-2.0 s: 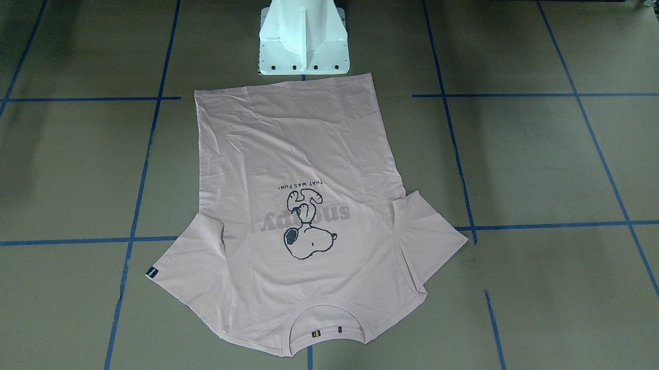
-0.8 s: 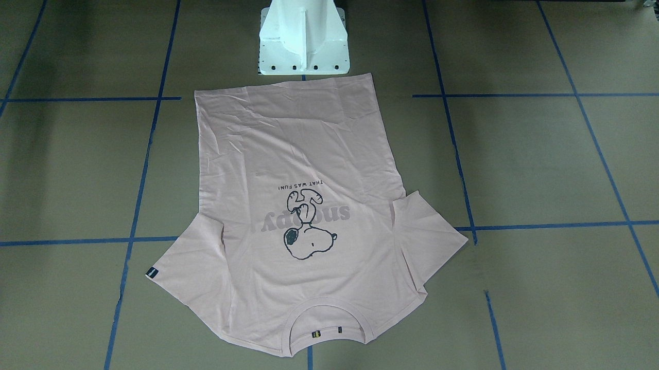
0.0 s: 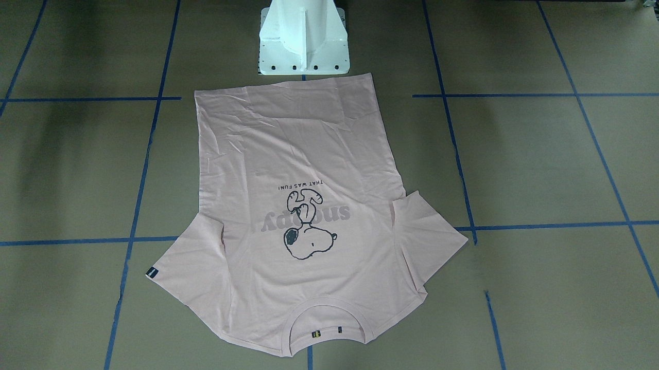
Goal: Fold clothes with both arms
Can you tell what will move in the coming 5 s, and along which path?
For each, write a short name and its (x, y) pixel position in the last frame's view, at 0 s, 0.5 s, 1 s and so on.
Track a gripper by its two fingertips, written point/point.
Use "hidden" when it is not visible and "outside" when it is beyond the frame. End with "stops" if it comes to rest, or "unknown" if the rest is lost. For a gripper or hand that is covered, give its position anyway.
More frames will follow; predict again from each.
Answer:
robot's left gripper: outside outside/(641, 185) (654, 212)/(603, 186) stops
robot's right gripper: outside (59, 247)/(9, 258) (142, 264)/(101, 269) (163, 280)/(134, 281) (165, 278)/(140, 280) (162, 278)/(138, 279) (163, 276)/(143, 277) (158, 278)/(151, 279) (168, 272)/(167, 272) (236, 258)/(235, 257) (252, 261)/(240, 259)

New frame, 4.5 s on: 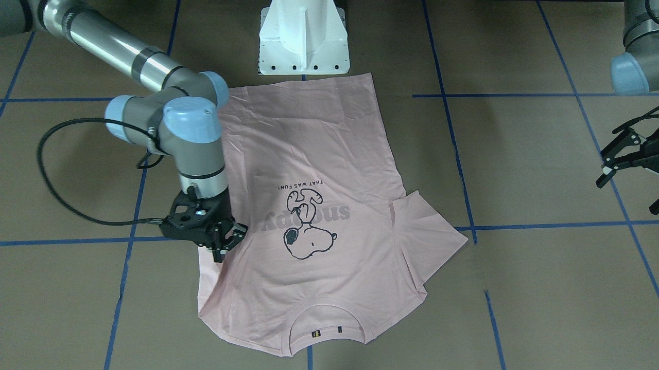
robot's left gripper: (651, 213)/(601, 189) (651, 213)/(601, 189) (626, 216)/(579, 193) (563, 229)/(523, 214) (493, 237)/(469, 232) (479, 241)/(459, 238) (474, 245)/(458, 243) (471, 245)/(455, 244) (463, 242)/(450, 241) (453, 240)/(453, 239) (437, 235)/(437, 235)
robot's right gripper: (235, 258)/(234, 257) (251, 261)/(240, 259) (243, 270)/(203, 269) (145, 265)/(94, 276) (60, 241)/(9, 258) (50, 237)/(0, 253) stops

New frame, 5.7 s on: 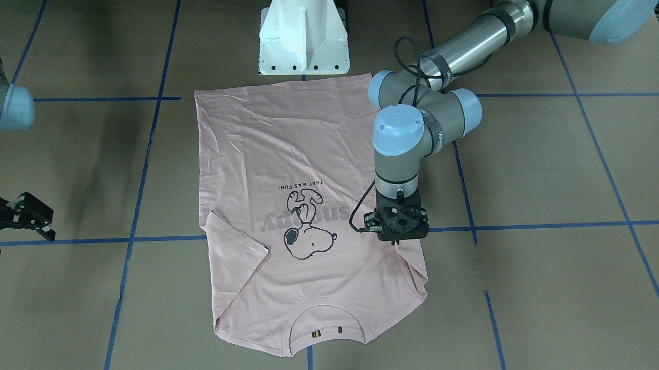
robot's left gripper: (395, 244)/(394, 244) (399, 244)/(377, 244) (406, 208)/(365, 202) (390, 155)/(352, 147) (372, 108)/(338, 101) (372, 91)/(348, 90) (373, 81)/(357, 82) (375, 79)/(360, 80) stops
robot's right gripper: (51, 238)/(2, 255) (53, 238)/(3, 255) (80, 224)/(33, 238) (141, 159)/(102, 169) (173, 108)/(138, 114) (196, 97)/(163, 100) stops

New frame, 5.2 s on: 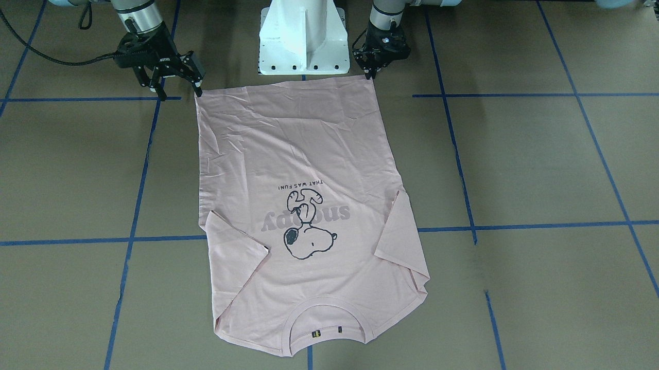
pink Snoopy T-shirt: (305, 214) (305, 214) (305, 214) (305, 214) (305, 214) (305, 214) (305, 214) (305, 214) (305, 214) (304, 206) (303, 180)
robot's left gripper: (371, 80)/(365, 81) (368, 80)/(368, 80) (367, 80)/(366, 80) (367, 83)/(367, 83) (367, 84)/(366, 84) (367, 84)/(366, 84) (367, 85)/(366, 85) (367, 85)/(367, 85) (367, 85)/(367, 85) (367, 85)/(366, 85) (368, 57)/(368, 57)
robot's right gripper: (199, 96)/(166, 100) (199, 96)/(166, 100) (201, 95)/(172, 98) (200, 96)/(182, 97) (201, 98)/(185, 98) (204, 99)/(189, 99) (205, 99)/(191, 99) (204, 98)/(193, 98) (204, 97)/(195, 97) (199, 96)/(198, 96) (198, 80)/(197, 80)

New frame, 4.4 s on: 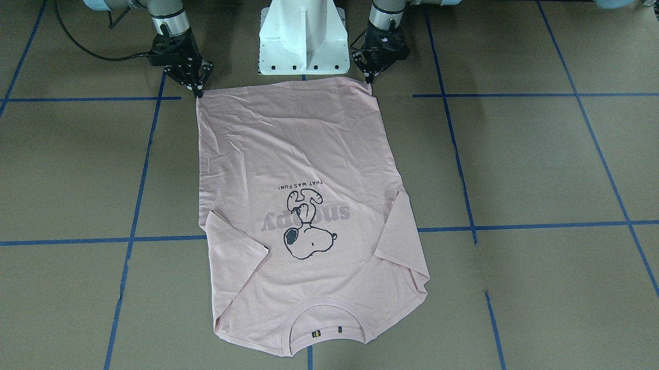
pink Snoopy T-shirt: (305, 214) (304, 188) (303, 162) (302, 149) (305, 171) (307, 192) (309, 208) stops
robot's left gripper: (367, 85)/(367, 85) (366, 72)/(365, 72) (383, 15)/(382, 15) (382, 9)/(382, 9) (399, 68)/(399, 68) (417, 131)/(417, 131) (430, 194)/(429, 194) (429, 230)/(428, 230) (426, 234)/(425, 234) (437, 219)/(410, 215) (437, 164)/(400, 156)
robot's right gripper: (200, 97)/(199, 97) (198, 89)/(198, 89) (193, 34)/(192, 34) (199, 12)/(198, 12) (202, 76)/(202, 76) (197, 144)/(197, 144) (198, 199)/(198, 199) (191, 242)/(191, 242) (197, 248)/(193, 248) (218, 246)/(181, 245) (192, 240)/(147, 245)

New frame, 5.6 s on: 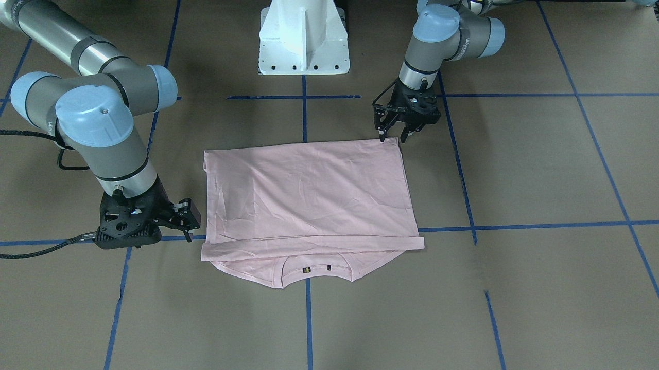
pink Snoopy T-shirt: (309, 209) (309, 209) (309, 209) (309, 209) (309, 209) (309, 209) (309, 209) (309, 209) (315, 211) (336, 230) (369, 259)
robot's left gripper: (400, 144)/(381, 142) (396, 143)/(380, 142) (389, 143)/(389, 143) (408, 154)/(404, 153) (415, 154)/(393, 151) (408, 152)/(388, 150) (402, 149)/(385, 147) (391, 146)/(390, 146) (403, 154)/(403, 154) (458, 220)/(458, 220) (487, 314)/(487, 314)

